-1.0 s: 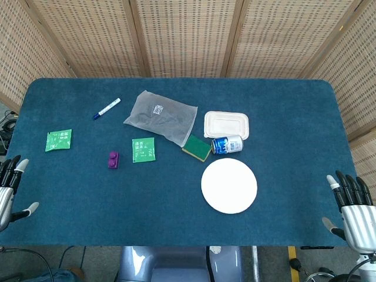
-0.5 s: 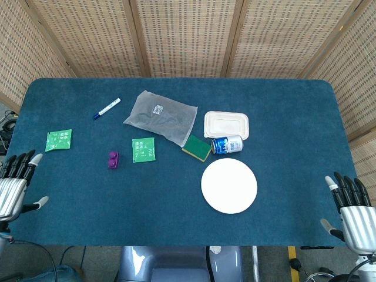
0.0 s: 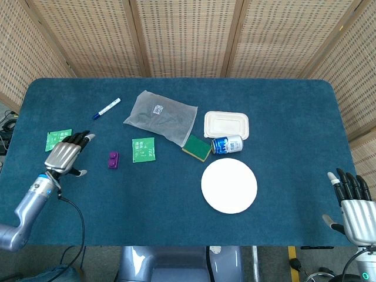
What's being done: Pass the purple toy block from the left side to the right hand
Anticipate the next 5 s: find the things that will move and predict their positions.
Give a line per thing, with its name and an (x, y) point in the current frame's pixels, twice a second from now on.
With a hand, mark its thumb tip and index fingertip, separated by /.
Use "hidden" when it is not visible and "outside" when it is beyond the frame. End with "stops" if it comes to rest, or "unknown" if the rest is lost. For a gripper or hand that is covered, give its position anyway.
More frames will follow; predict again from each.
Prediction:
purple toy block: (113, 160) (113, 160) (113, 160) (115, 160) (131, 164) (161, 176) (172, 182) stops
left robot hand: (86, 172)/(94, 136) (106, 172)/(116, 142) (112, 171)/(120, 147) (116, 171)/(122, 150) (131, 176)/(138, 155) (159, 187)/(169, 167) (167, 189)/(181, 165) (146, 176)/(160, 140) (80, 170)/(78, 127) (48, 185)/(36, 141) (45, 183)/(33, 139)
right robot hand: (323, 216)/(328, 173) (323, 214)/(328, 173) (324, 214)/(329, 173) (324, 214)/(329, 172) (324, 214)/(330, 173) (325, 214)/(332, 173) (327, 213)/(334, 172) (326, 214)/(331, 172) (311, 212)/(311, 173) (258, 199)/(244, 171) (181, 191)/(160, 176)

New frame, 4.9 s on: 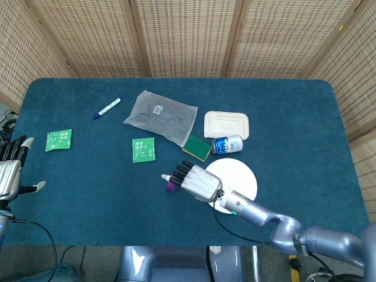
purple toy block: (172, 182) hidden hidden hidden hidden (224, 160) (263, 164) (267, 175) (268, 178) stops
left robot hand: (45, 183)/(33, 139) (45, 182)/(33, 138) (45, 182)/(33, 137) (45, 181)/(33, 137) (45, 181)/(33, 137) (48, 182)/(37, 138) (51, 183)/(41, 139) stops
right robot hand: (183, 192)/(162, 176) (174, 190)/(153, 175) (169, 189)/(154, 175) (170, 189)/(166, 174) (169, 187)/(166, 173) (212, 170)/(208, 155) (263, 171)/(259, 154) (266, 181)/(264, 165) (267, 184)/(264, 166) (269, 185)/(261, 165) (271, 184)/(257, 160)

